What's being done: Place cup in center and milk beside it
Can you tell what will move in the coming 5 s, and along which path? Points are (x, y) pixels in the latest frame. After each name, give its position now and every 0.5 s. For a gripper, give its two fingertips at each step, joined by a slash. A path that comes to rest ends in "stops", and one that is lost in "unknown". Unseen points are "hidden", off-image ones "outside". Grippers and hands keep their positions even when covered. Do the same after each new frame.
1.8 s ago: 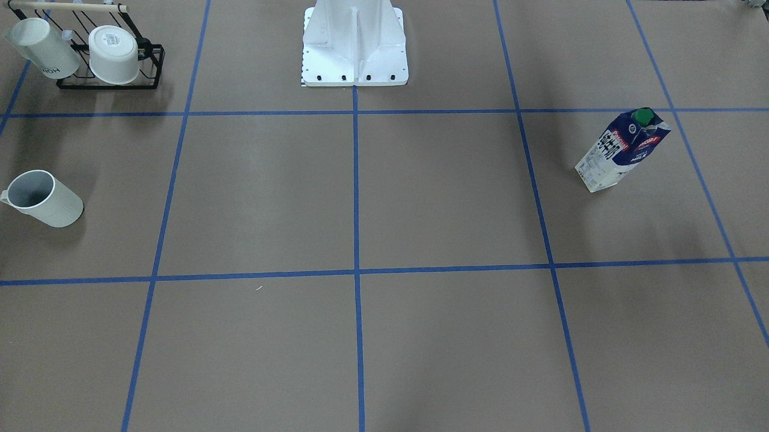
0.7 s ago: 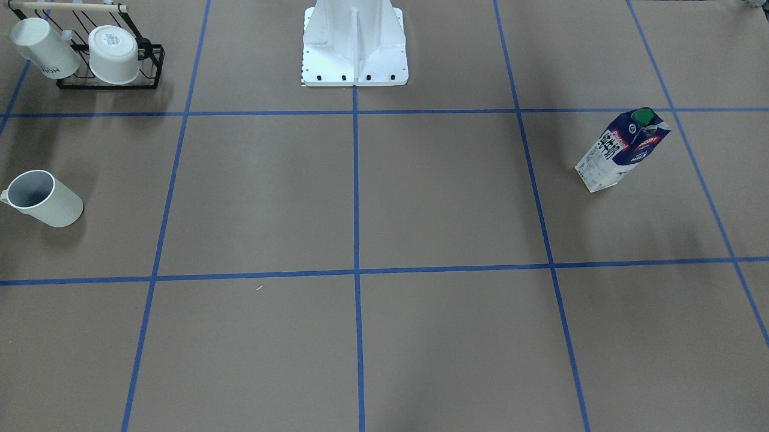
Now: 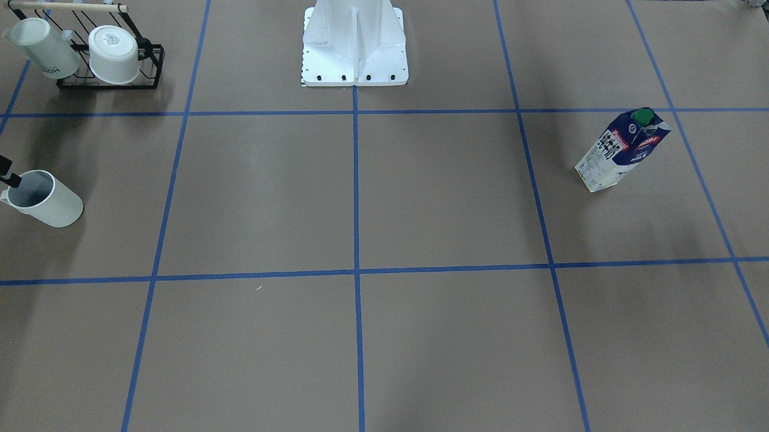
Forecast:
white mug with grey interior: (46, 199) (46, 199) (46, 199) (53, 197) (151, 199) (247, 199) (307, 194) (351, 191) (350, 198) (349, 205) (348, 211)
robot's left gripper: outside outside outside outside outside outside outside outside outside outside outside/(747, 126)
robot's right gripper: (18, 184)/outside (26, 185)/outside (36, 188)/(6, 179) (30, 186)/(27, 185) (78, 190)/(76, 190) (244, 187)/(242, 187) (318, 168)/(316, 168) (332, 187)/(330, 187) (334, 202)/(332, 202) (336, 204)/(330, 204) (349, 195)/(307, 195)

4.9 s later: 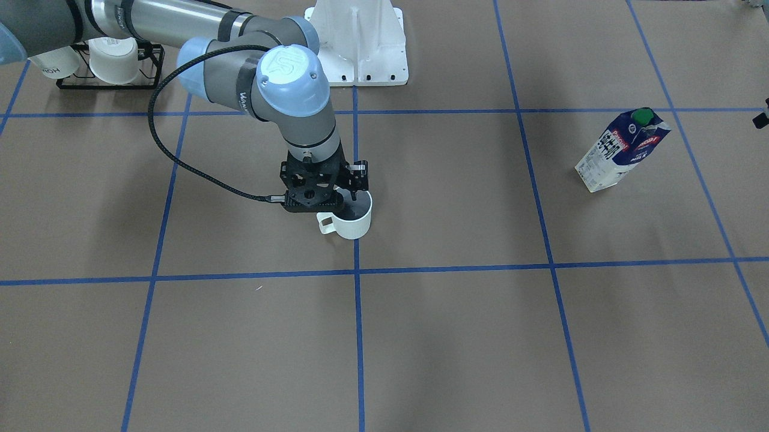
blue and white milk carton: (621, 150) (621, 150) (621, 150) (621, 150) (621, 150) (621, 150) (601, 156) (580, 161) (519, 166) (441, 169) (411, 168)
robot's left gripper: outside/(756, 126) (717, 114)/(683, 120) (671, 110)/(636, 121) (663, 123)/(627, 135) (657, 132)/(622, 144) (653, 134)/(618, 145) (645, 139)/(623, 146) (617, 147)/(598, 154) (528, 147)/(505, 152) (450, 157)/(426, 160) (417, 156)/(394, 158)
robot's right gripper: (349, 198)/(315, 198) (293, 185)/(247, 186) (254, 176)/(207, 178) (244, 173)/(197, 174) (242, 173)/(195, 174) (242, 172)/(196, 173) (243, 172)/(196, 173) (213, 175)/(165, 174) (121, 172)/(69, 170) (54, 164)/outside (39, 160)/outside

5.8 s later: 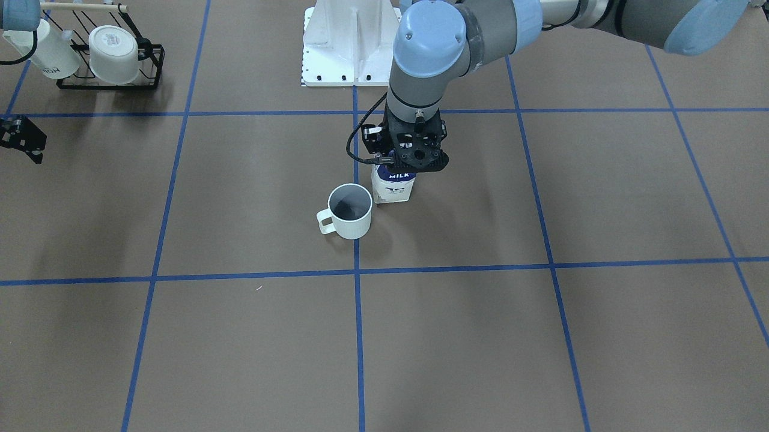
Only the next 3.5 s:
robot's left gripper: (409, 155)/(384, 156) (442, 145)/(395, 147) (533, 132)/(486, 133) (646, 136)/(596, 134) (734, 154)/(686, 146) (765, 159)/(719, 151) (766, 152)/(721, 146) (766, 150)/(722, 145)
robot's right gripper: (38, 160)/outside (36, 160)/outside (28, 161)/outside (6, 161)/outside outside outside outside outside

